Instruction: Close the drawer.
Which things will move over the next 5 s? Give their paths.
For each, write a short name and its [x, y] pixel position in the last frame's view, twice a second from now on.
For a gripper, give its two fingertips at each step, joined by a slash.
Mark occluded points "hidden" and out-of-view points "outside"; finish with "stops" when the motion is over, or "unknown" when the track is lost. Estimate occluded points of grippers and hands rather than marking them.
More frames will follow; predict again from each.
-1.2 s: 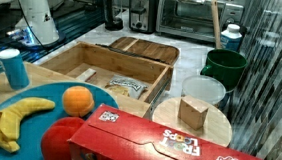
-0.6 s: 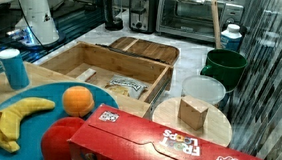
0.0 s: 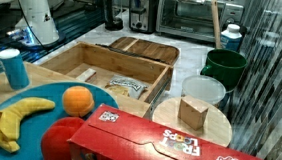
wooden drawer with black handle: [110, 76] [110, 76] [110, 76] [110, 76] [110, 76] [109, 77] [105, 80] [96, 88] [86, 97] [75, 107] [73, 109]
silver bag of chips: [125, 88] [125, 88] [125, 88] [125, 88] [125, 88] [124, 89] [120, 93] hidden hidden hidden hidden
small white and red box: [86, 77] [86, 77] [86, 77] [86, 77] [86, 77] [86, 78] [82, 81] hidden hidden hidden hidden
black robot gripper: outside outside outside outside outside [139, 56]/[140, 55] [134, 60]/[135, 58] [123, 66]/[125, 64] [108, 75]/[111, 73] [94, 83]/[96, 81] [91, 84]/[94, 82]

